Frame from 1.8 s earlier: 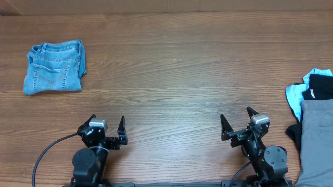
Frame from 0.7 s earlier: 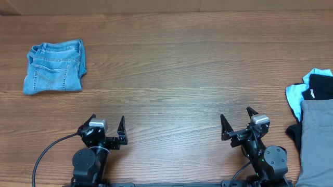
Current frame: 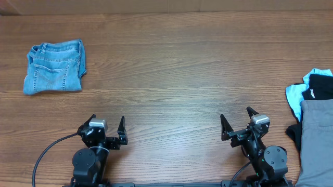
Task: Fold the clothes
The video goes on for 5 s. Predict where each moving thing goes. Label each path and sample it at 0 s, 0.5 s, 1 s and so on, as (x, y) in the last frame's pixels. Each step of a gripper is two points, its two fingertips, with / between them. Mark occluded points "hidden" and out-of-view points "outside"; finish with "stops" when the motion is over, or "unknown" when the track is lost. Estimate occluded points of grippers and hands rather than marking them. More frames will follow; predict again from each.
gray shorts: (318, 143) (318, 143) (318, 143) hidden hidden hidden (318, 143) (321, 144) (294, 112) (233, 97) (221, 94)
robot's left gripper: (96, 115)/(123, 117) (104, 110)/(131, 116) (86, 93)/(118, 96) (86, 62)/(119, 65) (94, 65)/(126, 69) (95, 64)/(127, 69) (95, 64)/(127, 69) (95, 64)/(127, 69) (93, 68)/(125, 72) (93, 69)/(124, 72) (129, 67)/(136, 69)
robot's right gripper: (221, 115)/(247, 108) (223, 111)/(248, 103) (227, 105)/(251, 101) (219, 83)/(245, 87) (294, 83)/(308, 101) (302, 95)/(315, 112) (305, 111)/(308, 114) (320, 101)/(321, 102) (262, 49)/(263, 50) (160, 66)/(179, 66) (219, 46)/(237, 55)

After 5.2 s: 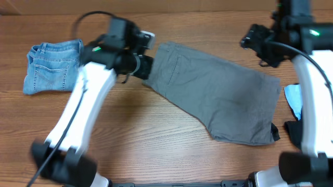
gray shorts: (221, 94) (221, 94) (203, 91) (173, 88) (161, 86) (161, 86) (161, 86) (161, 86) (164, 84) (167, 82) (168, 82)
robot's left gripper: (151, 68)/(151, 68) (163, 86)/(163, 86) (128, 86)/(128, 86) (108, 82)/(108, 82) (108, 73)/(111, 72) (104, 80)/(111, 79) (104, 77)/(114, 76) (110, 84)/(110, 84) (116, 101)/(116, 101) (115, 100)/(117, 100) (108, 81)/(118, 80)
robot's right gripper: (242, 43)/(260, 55) (249, 69)/(271, 81) (250, 65)/(275, 79) (222, 93)/(241, 102) (210, 110)/(225, 115) (206, 116)/(223, 121) (210, 85)/(223, 92) (211, 106)/(221, 113) (204, 120)/(214, 125) (222, 101)/(224, 102) (236, 85)/(246, 96)

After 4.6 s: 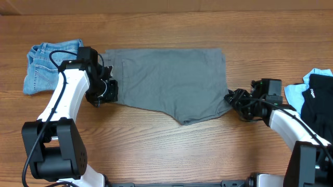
gray shorts: (168, 82) (168, 82) (168, 82) (168, 82) (168, 82) (163, 80) (160, 80) stops
robot's left gripper: (115, 100)/(117, 99) (104, 76)/(115, 74) (96, 66)/(105, 63) (100, 60)/(107, 57) (108, 57)/(108, 56) (97, 48)/(97, 48) (93, 52)/(94, 52) (93, 53)/(93, 53) (92, 54)/(92, 54) stops
robot's right gripper: (226, 98)/(234, 106) (236, 78)/(245, 88) (219, 74)/(229, 83) (216, 77)/(227, 86) (220, 75)/(232, 84) (225, 58)/(238, 66) (216, 52)/(225, 58) (211, 50)/(219, 55) (202, 49)/(211, 53) (205, 49)/(215, 53) (202, 49)/(212, 52)

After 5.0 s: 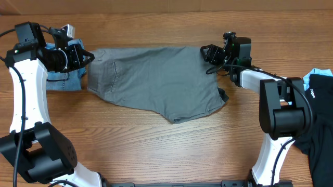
gray shorts: (158, 81) (159, 80) (160, 79) (161, 78) (164, 90) (167, 94) (171, 82) (174, 105) (166, 103) (157, 92) (157, 92)
robot's left gripper: (93, 57)/(93, 57) (93, 57)/(93, 57) (94, 58)/(94, 58) (90, 60)/(90, 60) (85, 86)/(85, 86) (85, 102)/(85, 102) (73, 78)/(73, 78) (20, 72)/(21, 72) outside (63, 16)/(84, 12) (71, 30)/(76, 30)
robot's right gripper: (202, 49)/(212, 52) (204, 51)/(207, 52) (215, 51)/(215, 51) (222, 45)/(222, 45) (243, 75)/(243, 75) (249, 109)/(249, 109) (279, 76)/(279, 76) outside (270, 16)/(270, 16) (259, 30)/(274, 41) (245, 67)/(249, 69)

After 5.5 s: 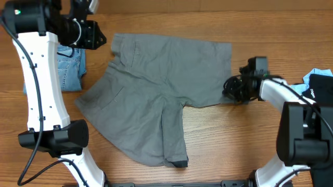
gray shorts: (157, 92) (157, 91) (157, 91) (157, 91) (151, 89) stops
robot's left gripper: (102, 41)/(106, 41) (108, 40)/(120, 42) (126, 54)/(126, 54) (138, 72)/(138, 72) (125, 64)/(125, 64) (119, 57)/(120, 57) (106, 48)/(111, 48) (109, 42)/(114, 42) (113, 44)/(119, 44) stops
robot's right gripper: (224, 92)/(225, 93) (229, 71)/(230, 72) (242, 42)/(249, 47) (211, 93)/(223, 96) (175, 143)/(187, 139) (181, 143)/(198, 138) (190, 125)/(206, 134) (182, 126)/(194, 137) (181, 113)/(184, 115) (180, 128)/(180, 128) (153, 141)/(157, 140)

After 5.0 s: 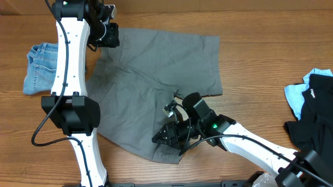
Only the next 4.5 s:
robot's right gripper: (153, 141)/(157, 140) (176, 131)/(182, 135) (178, 131)/(189, 145) (176, 128)/(184, 141) (172, 138)/(176, 144) (165, 142)/(175, 154) (167, 137)/(176, 149) (174, 137)/(177, 142) (182, 116)/(182, 116) (204, 106)/(204, 106)

